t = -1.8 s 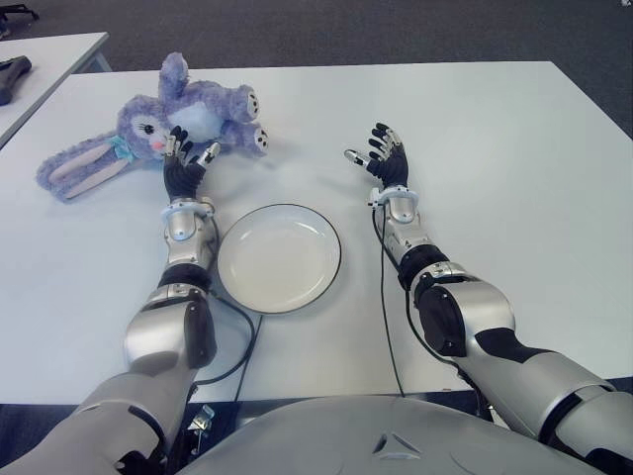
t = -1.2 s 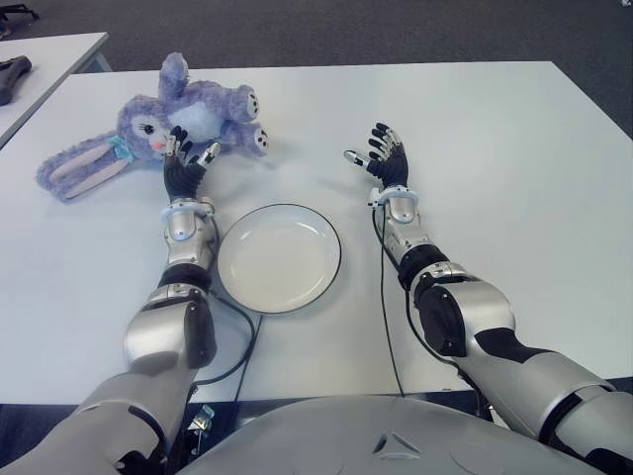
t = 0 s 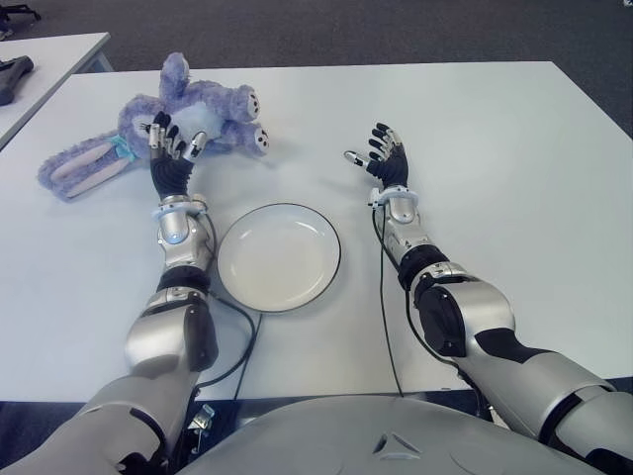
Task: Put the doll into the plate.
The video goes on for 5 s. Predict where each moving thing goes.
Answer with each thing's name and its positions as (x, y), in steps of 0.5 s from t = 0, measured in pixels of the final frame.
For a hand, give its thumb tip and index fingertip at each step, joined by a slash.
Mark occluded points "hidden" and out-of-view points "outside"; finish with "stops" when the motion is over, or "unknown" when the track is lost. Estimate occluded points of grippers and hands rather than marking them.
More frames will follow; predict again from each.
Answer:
white plate with dark rim: (279, 258) (276, 258) (273, 258) (269, 259) (264, 268) (253, 281) (240, 288) (238, 289) stops
left robot hand: (203, 135)/(161, 114) (181, 130)/(131, 107) (158, 130)/(93, 102) (123, 137)/(42, 110) (100, 147)/(25, 120) (109, 150)/(49, 111) (108, 150)/(56, 103) (111, 147)/(66, 98) (114, 147)/(69, 97) (117, 147)/(71, 96) (123, 146)/(79, 98)

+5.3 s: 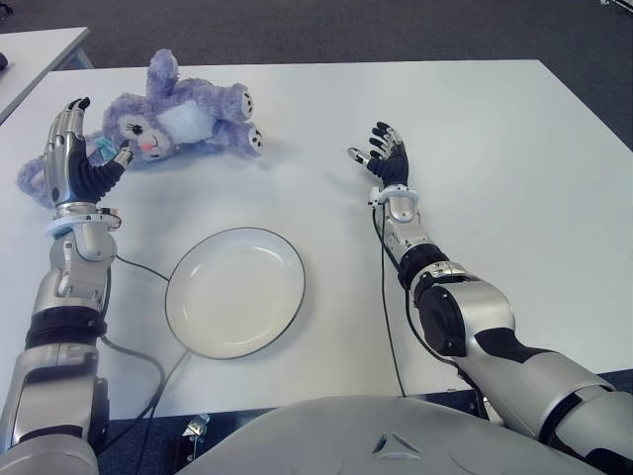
white plate with dark rim: (235, 293) (235, 293) (235, 293) (235, 293) (233, 293) (230, 291) (226, 289) (223, 288) stops
left robot hand: (128, 146)/(86, 100) (137, 143)/(99, 96) (140, 140)/(108, 86) (143, 138)/(113, 83) (146, 136)/(117, 81) (148, 132)/(122, 76) (154, 128)/(133, 72) (156, 124)/(137, 68) (156, 121)/(139, 67) (159, 121)/(143, 67) (164, 118)/(150, 64)

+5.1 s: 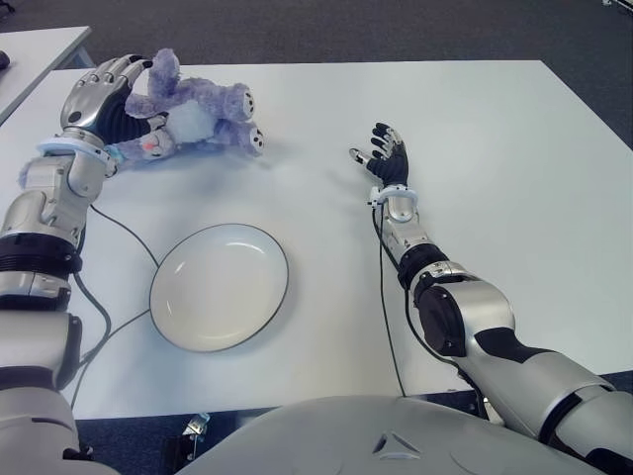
left robot hand: (165, 118)/(151, 63) (173, 119)/(160, 65) (177, 123)/(165, 69) (180, 121)/(170, 66) (177, 120)/(168, 65) (174, 118)/(164, 64) (169, 116)/(162, 65) (164, 108)/(157, 57) (175, 104)/(170, 53) (181, 102)/(177, 50) (185, 99)/(183, 47)

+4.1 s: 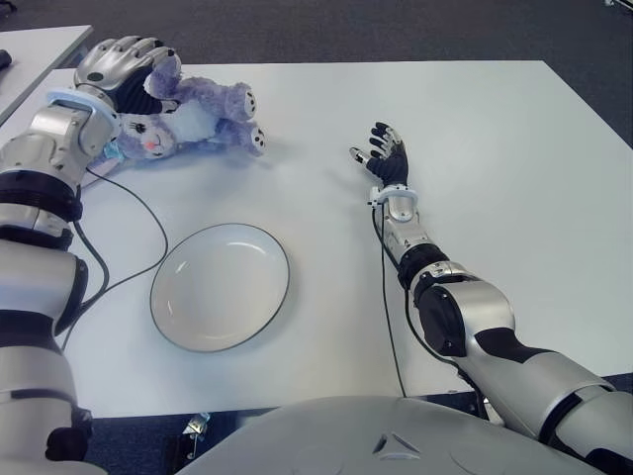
left robot hand: (178, 104)/(173, 52) (182, 101)/(178, 49) (186, 99)/(184, 46) (190, 94)/(189, 42) (204, 90)/(206, 38) (220, 89)/(225, 38) (241, 96)/(250, 46) (260, 104)/(271, 57) (272, 108)/(283, 65) (269, 107)/(277, 65) (267, 106)/(271, 65)

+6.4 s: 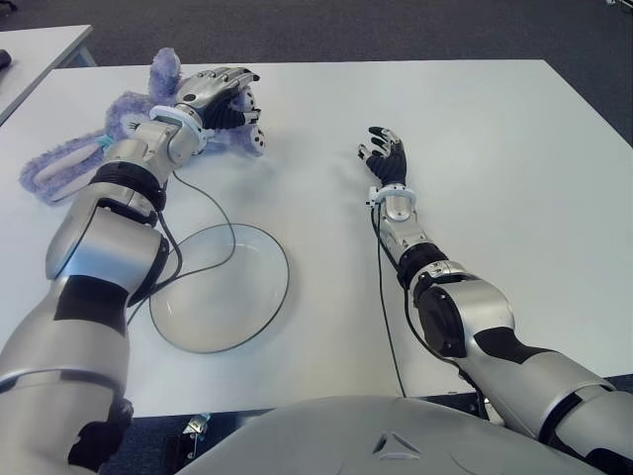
purple plush bunny: (151, 126) (151, 126) (149, 128) (143, 131) (133, 134) (129, 135) (128, 135) (129, 135) (142, 135) (165, 132) (185, 124)
left robot hand: (259, 113)/(258, 77) (260, 113)/(260, 84) (259, 112)/(258, 95) (254, 111)/(250, 101) (246, 111)/(241, 102) (241, 110)/(236, 101) (240, 109)/(235, 100) (241, 106)/(236, 98) (253, 95)/(249, 86) (273, 77)/(270, 66) (290, 60)/(288, 48)

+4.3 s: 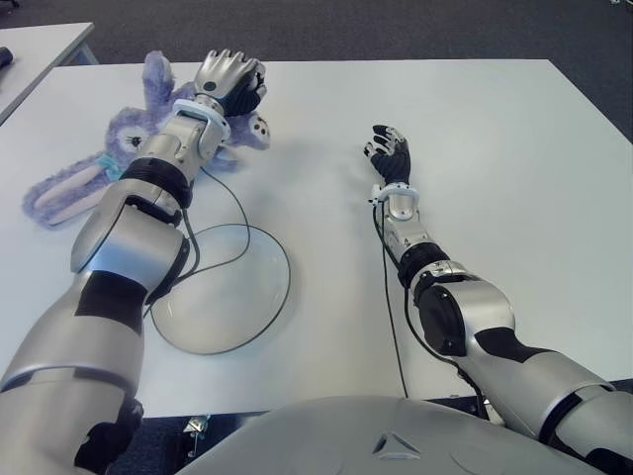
purple plush bunny: (154, 136) (180, 127) (193, 120) (197, 117) (193, 118) (191, 127) (191, 144) (189, 155) (182, 163) (188, 175) (177, 179)
left robot hand: (264, 86)/(260, 75) (287, 64)/(285, 53) (294, 52)/(293, 41) (297, 43)/(297, 30) (295, 45)/(297, 32) (294, 58)/(296, 45) (295, 82)/(298, 69) (297, 100)/(301, 86) (291, 113)/(296, 99) (296, 134)/(304, 118) (281, 141)/(295, 127)
right robot hand: (367, 146)/(374, 128) (366, 146)/(373, 129) (367, 146)/(372, 129) (368, 146)/(371, 131) (370, 145)/(369, 135) (372, 144)/(369, 136) (371, 144)/(368, 136) (369, 144)/(366, 136) stops

